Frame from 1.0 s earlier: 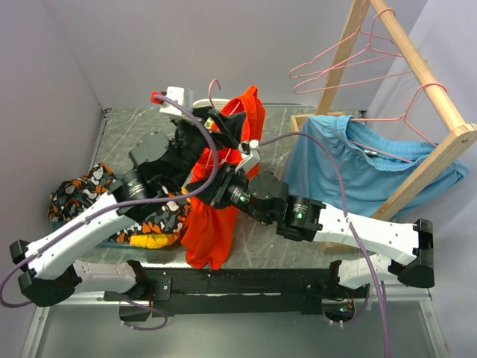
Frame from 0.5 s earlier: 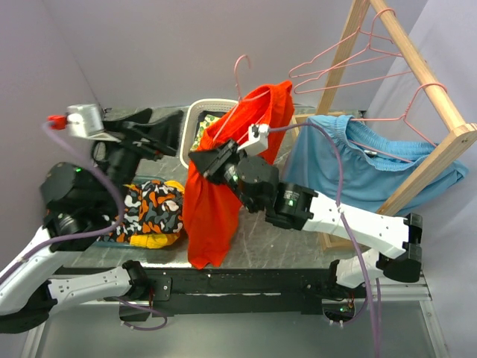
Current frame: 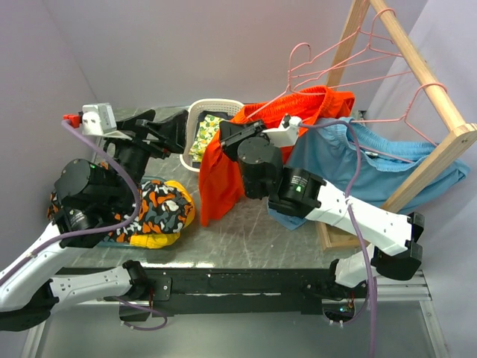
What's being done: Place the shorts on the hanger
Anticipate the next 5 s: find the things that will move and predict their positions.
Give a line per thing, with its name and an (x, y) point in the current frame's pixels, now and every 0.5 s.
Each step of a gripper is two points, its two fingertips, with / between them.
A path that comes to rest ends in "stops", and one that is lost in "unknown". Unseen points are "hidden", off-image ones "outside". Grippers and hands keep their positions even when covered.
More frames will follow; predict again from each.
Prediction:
orange shorts: (265, 146) (272, 151) (293, 128) (317, 121) (330, 125) (333, 129) (336, 133) (342, 139) (340, 140) (343, 140) (346, 139)
pink wire hanger: (292, 97) (301, 94) (323, 72) (360, 64) (376, 70) (379, 77) (383, 84) (385, 94) stops
light blue shorts: (362, 171) (362, 175) (355, 176) stops
robot's left gripper: (155, 110)/(186, 110) (158, 112)/(191, 111) (140, 113)/(173, 111) (147, 113)/(181, 112) (152, 113)/(185, 112) (155, 112)/(188, 111) (158, 112)/(191, 111) (163, 113)/(196, 113) (176, 119)/(207, 120) (184, 127)/(214, 127) (175, 141)/(204, 138)
robot's right gripper: (223, 122)/(226, 125) (218, 118)/(221, 120) (238, 86)/(241, 89) (291, 70)/(292, 73) (305, 75)/(306, 79) (311, 80)/(312, 83) (316, 86)/(316, 90) (319, 81)/(321, 110) (304, 91)/(309, 118) (301, 94)/(312, 120) (259, 109)/(282, 123)

